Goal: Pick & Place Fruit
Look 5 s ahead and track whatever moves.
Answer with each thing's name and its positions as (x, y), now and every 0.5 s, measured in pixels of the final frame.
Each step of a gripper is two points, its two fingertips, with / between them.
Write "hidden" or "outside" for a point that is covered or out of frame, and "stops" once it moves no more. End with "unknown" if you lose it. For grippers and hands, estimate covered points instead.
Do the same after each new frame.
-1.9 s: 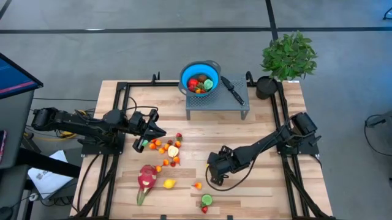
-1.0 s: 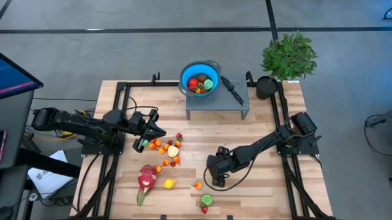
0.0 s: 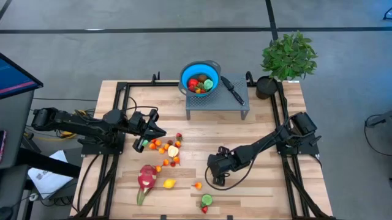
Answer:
yellow lemon: (213, 167) (213, 167) (210, 168) (205, 155) (203, 125) (206, 102) (207, 85) stops
robot's right gripper: (212, 173)/(214, 164) (212, 173)/(214, 165) (210, 173)/(212, 166) (200, 162)/(203, 155) (198, 124)/(204, 119) (197, 100)/(204, 95) (204, 83)/(211, 80) (201, 82)/(209, 79) (199, 82)/(212, 77) (203, 85)/(209, 81) (208, 91)/(208, 91)

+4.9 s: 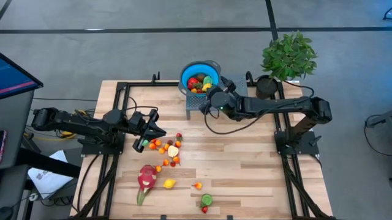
robot's left gripper: (167, 133)/(166, 134) (167, 133)/(166, 134) (167, 131)/(167, 132) (170, 120)/(170, 121) (171, 115)/(171, 116) (166, 87)/(166, 87) (174, 71)/(174, 71) (177, 58)/(177, 58) (186, 57)/(186, 57) (193, 63)/(193, 63) (191, 60)/(191, 60)
robot's right gripper: (207, 88)/(208, 88) (206, 98)/(208, 95) (207, 107)/(208, 104) (207, 128)/(207, 128) (213, 129)/(213, 129) (229, 130)/(229, 130) (235, 143)/(235, 143) (237, 146)/(237, 146) stops

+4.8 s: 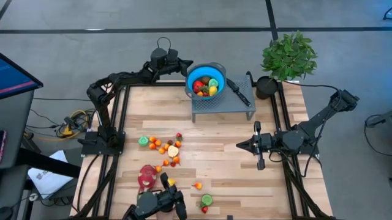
robot's left gripper: (193, 62)/(193, 62) (186, 66)/(186, 66) (190, 71)/(190, 71) (194, 74)/(194, 74) (188, 67)/(188, 67) (186, 68)/(186, 68) (186, 68)/(186, 68) (189, 80)/(189, 80) (184, 88)/(184, 88) (189, 95)/(189, 95) (195, 98)/(195, 98)
robot's right gripper: (237, 146)/(237, 146) (237, 146)/(237, 146) (237, 147)/(237, 147) (237, 147)/(237, 147) (235, 126)/(235, 126) (226, 114)/(226, 114) (221, 108)/(221, 108) (220, 110)/(220, 110) (220, 111)/(220, 111) (221, 115)/(221, 115) (226, 115)/(226, 115)

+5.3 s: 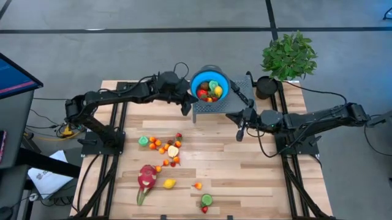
robot's left gripper: (198, 100)/(198, 100) (198, 106)/(198, 106) (200, 108)/(200, 108) (207, 104)/(207, 104) (210, 111)/(210, 111) (199, 117)/(199, 117) (194, 117)/(194, 117) (194, 112)/(194, 113) (196, 116)/(196, 116) (192, 127)/(192, 127) (181, 130)/(181, 130)
robot's right gripper: (226, 115)/(226, 115) (226, 117)/(226, 117) (226, 118)/(226, 118) (226, 118)/(226, 118) (234, 122)/(234, 122) (243, 127)/(243, 127) (243, 125)/(243, 125) (243, 124)/(243, 124) (243, 126)/(243, 126) (245, 136)/(245, 136) (245, 136)/(245, 136)

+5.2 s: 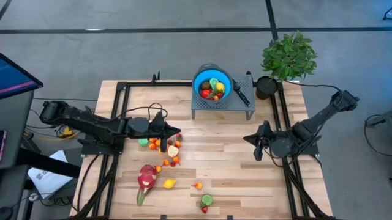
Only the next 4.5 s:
robot's left gripper: (181, 130)/(181, 130) (181, 128)/(181, 128) (181, 128)/(181, 128) (182, 131)/(182, 131) (178, 133)/(178, 134) (178, 124)/(180, 137) (178, 138)/(179, 150) (176, 143)/(176, 155) (173, 143)/(173, 155) (172, 144)/(172, 156)
robot's right gripper: (244, 138)/(244, 138) (239, 144)/(239, 144) stops

